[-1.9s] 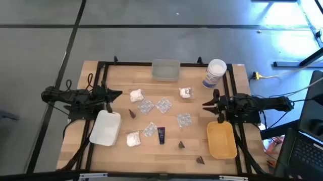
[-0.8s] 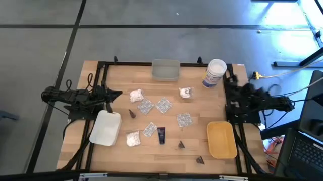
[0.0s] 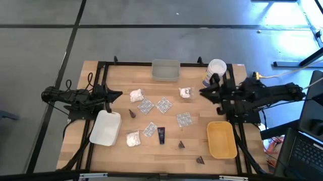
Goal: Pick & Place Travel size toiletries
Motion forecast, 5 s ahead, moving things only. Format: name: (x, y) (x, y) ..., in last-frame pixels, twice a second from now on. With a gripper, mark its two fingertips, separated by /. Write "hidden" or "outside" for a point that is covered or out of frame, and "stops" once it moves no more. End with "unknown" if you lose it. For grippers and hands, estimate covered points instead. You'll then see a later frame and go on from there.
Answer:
robot's right gripper: (199, 95)/(198, 92) (189, 117)/(188, 117) (183, 126)/(183, 126) (177, 139)/(177, 139) (177, 141)/(177, 141) (186, 142)/(186, 142) (187, 145)/(187, 145) (182, 146)/(182, 145) (181, 145)/(184, 142) stops

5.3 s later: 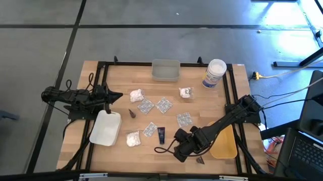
robot's left gripper: (123, 94)/(123, 95) (123, 94)/(123, 95) (123, 94)/(123, 95) (121, 89)/(122, 89) (119, 85)/(119, 85) stops
robot's right gripper: (182, 147)/(184, 143) (182, 147)/(184, 144) (183, 145)/(183, 145) (182, 142)/(182, 142) (179, 131)/(179, 131) (175, 113)/(175, 113) (174, 91)/(174, 91) (176, 73)/(176, 73) (177, 61)/(177, 61) (178, 60)/(178, 60) (177, 64)/(177, 64)

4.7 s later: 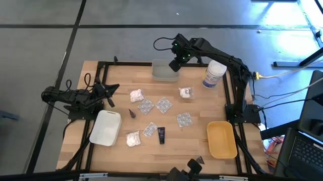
robot's right gripper: (177, 62)/(177, 62) (177, 66)/(177, 66) (175, 69)/(175, 69) (173, 73)/(173, 73) (173, 74)/(173, 73) (177, 73)/(177, 73) (176, 73)/(177, 73) (176, 74)/(177, 72) (175, 72)/(178, 70) (175, 67)/(177, 65) (173, 73)/(173, 73)

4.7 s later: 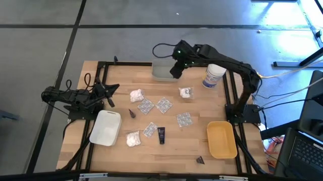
robot's right gripper: (175, 67)/(176, 66) (171, 79)/(171, 78) (172, 98)/(172, 97) (183, 113)/(183, 112) (183, 117)/(183, 114) (192, 110)/(194, 105) (195, 105)/(196, 101) (194, 104)/(196, 97) (194, 101)/(196, 94) (194, 102)/(194, 94) (193, 99)/(194, 93)

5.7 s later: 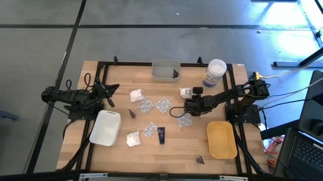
clear bag of white cotton: (186, 93) (183, 97) (181, 102) (187, 115) (192, 122) (198, 128) (208, 135) (218, 137) (218, 133) stops
robot's right gripper: (193, 98)/(193, 97) (193, 98)/(193, 98) (189, 100)/(189, 100) (190, 107)/(190, 107) (193, 116)/(193, 116) (200, 123)/(200, 123) (210, 129)/(210, 129) (220, 131)/(220, 131) (226, 129)/(226, 129) stops

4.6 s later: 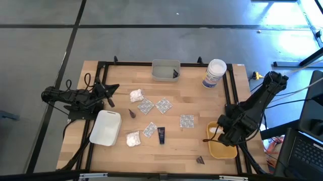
clear bag of white cotton: (216, 132) (217, 132) (217, 133) (217, 135) (216, 138) stops
robot's right gripper: (226, 131)/(226, 131) (225, 131)/(225, 131) (227, 132)/(228, 129) (223, 133)/(225, 129) (209, 129)/(210, 125) (195, 119)/(197, 115) (185, 113)/(186, 109) (180, 115)/(181, 111) (177, 120)/(178, 114) (181, 109)/(181, 108) (191, 105)/(191, 104)

